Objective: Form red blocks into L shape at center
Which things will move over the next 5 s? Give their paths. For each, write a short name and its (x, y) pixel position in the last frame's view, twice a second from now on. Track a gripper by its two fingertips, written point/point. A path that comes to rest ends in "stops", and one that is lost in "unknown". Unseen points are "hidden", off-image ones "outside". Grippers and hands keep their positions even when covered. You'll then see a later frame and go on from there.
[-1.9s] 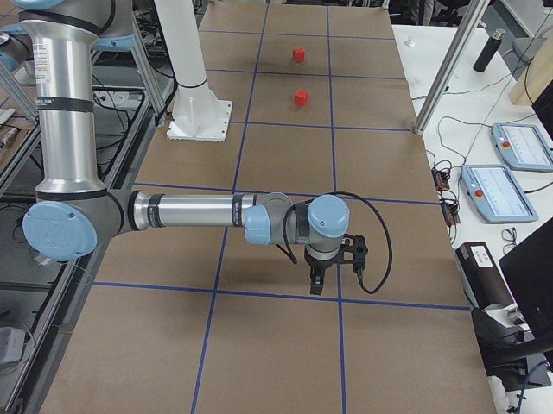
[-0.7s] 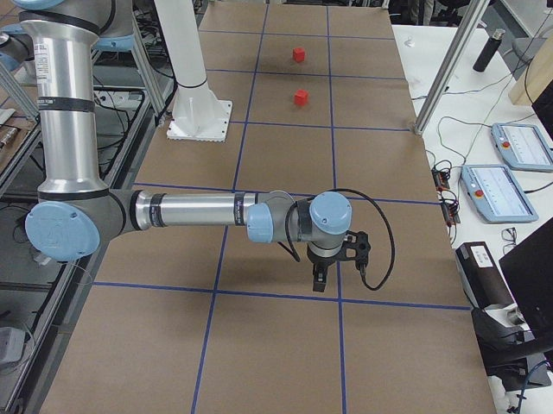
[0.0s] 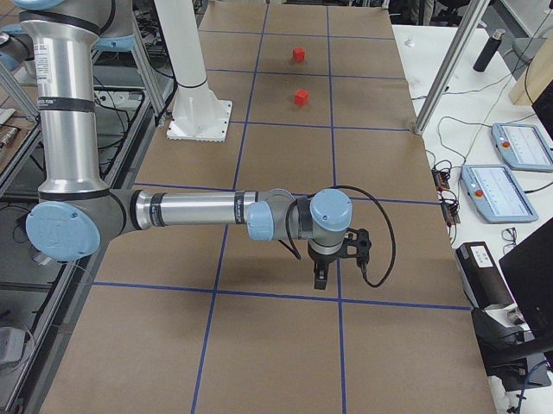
robot's left gripper: outside (339, 14)/(334, 19) (331, 37)/(327, 43) (316, 65)/(310, 74) (307, 77)/(301, 87) (304, 85)/(298, 95) (304, 88)/(297, 98) (305, 86)/(299, 97) (304, 88)/(298, 98) (302, 90)/(296, 101) (301, 92)/(296, 102)
robot's right gripper: (321, 251)/(319, 282) (322, 244)/(321, 274) (319, 243)/(319, 273) (320, 241)/(320, 271) (320, 241)/(320, 271) (319, 242)/(319, 272) (318, 243)/(318, 272) (318, 244)/(317, 274) (317, 246)/(317, 275) stops

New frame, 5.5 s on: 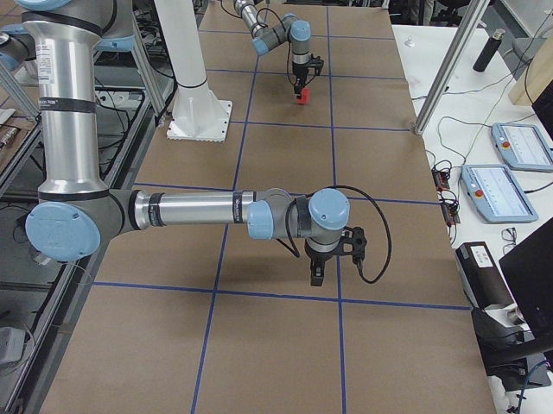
red cube: (302, 97) (318, 99) (328, 103) (327, 110) (326, 117) (325, 121) stops
robot's left gripper: (302, 92)/(299, 98) (316, 88)/(315, 95) (330, 103)/(331, 110) (328, 112)/(330, 119) (323, 116)/(324, 123) (322, 115)/(322, 124) (338, 89)/(341, 100) (347, 66)/(349, 77) stops
robot's right gripper: (316, 249)/(315, 279) (317, 248)/(316, 278) (317, 248)/(316, 278) (317, 247)/(317, 277) (317, 247)/(317, 277) (319, 246)/(318, 275) (324, 228)/(323, 257) (308, 219)/(311, 245) (291, 202)/(291, 224) (285, 205)/(286, 227) (288, 212)/(290, 234)

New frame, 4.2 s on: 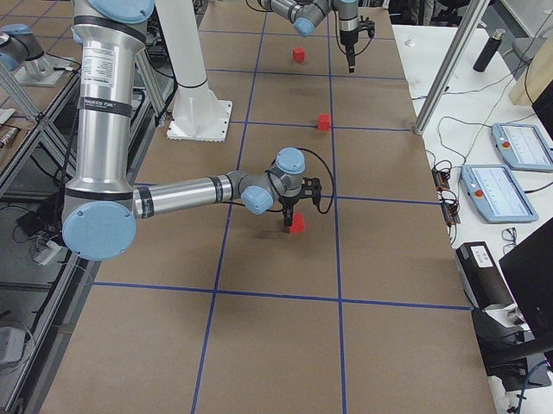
robot's right gripper: (287, 202)/(287, 223) (286, 210)/(288, 232) (289, 210)/(291, 232) (289, 211)/(292, 232) (294, 210)/(299, 231) (295, 212)/(300, 229) (297, 215)/(300, 229) (298, 217)/(303, 231) (295, 219)/(298, 233) (292, 219)/(295, 234) (292, 222)/(294, 235)

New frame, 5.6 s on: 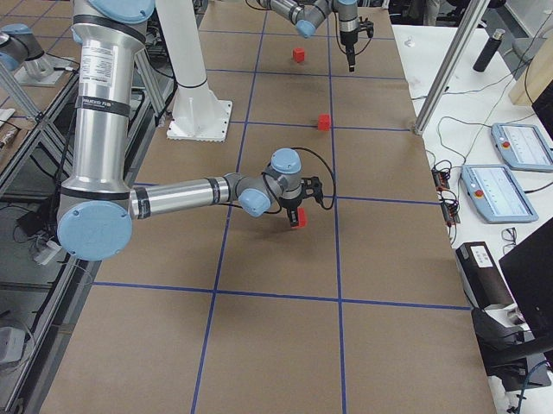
red cube: (298, 217) (314, 183) (328, 150) (323, 134) (311, 119) (308, 117) (304, 115) (308, 116) (313, 117) stops
robot's left gripper: (350, 61)/(352, 71) (354, 53)/(356, 64) (358, 46)/(359, 57) (362, 36)/(362, 46) (364, 29)/(364, 39) stops
robot's right gripper: (293, 210)/(295, 222) (314, 176)/(317, 188) (322, 146)/(325, 155) (317, 128)/(320, 137) (303, 113)/(305, 122) (296, 108)/(297, 116) (300, 111)/(301, 119) (307, 113)/(308, 120) stops

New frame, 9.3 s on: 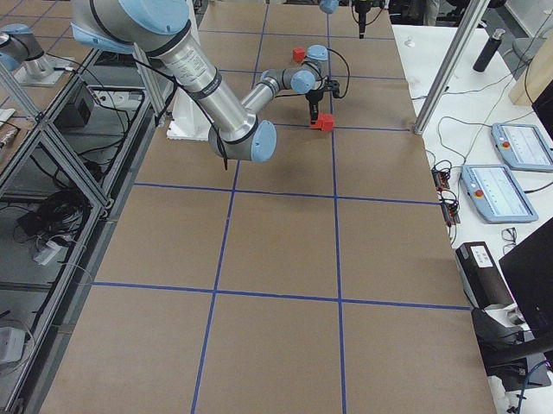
robot's left gripper: (361, 29)/(361, 38) (361, 29)/(361, 38) (361, 29)/(361, 38) (361, 29)/(361, 38) (361, 28)/(361, 38) (349, 25)/(350, 34) (323, 32)/(326, 40) (307, 44)/(310, 52) (301, 41)/(304, 50) (300, 43)/(304, 51) (298, 47)/(301, 55)
robot's right gripper: (312, 117)/(313, 124) (312, 117)/(313, 124) (312, 116)/(313, 124) (312, 115)/(313, 124) (315, 107)/(317, 119) (326, 99)/(327, 113) (339, 108)/(341, 123) (345, 115)/(347, 130) (345, 116)/(347, 131) stops

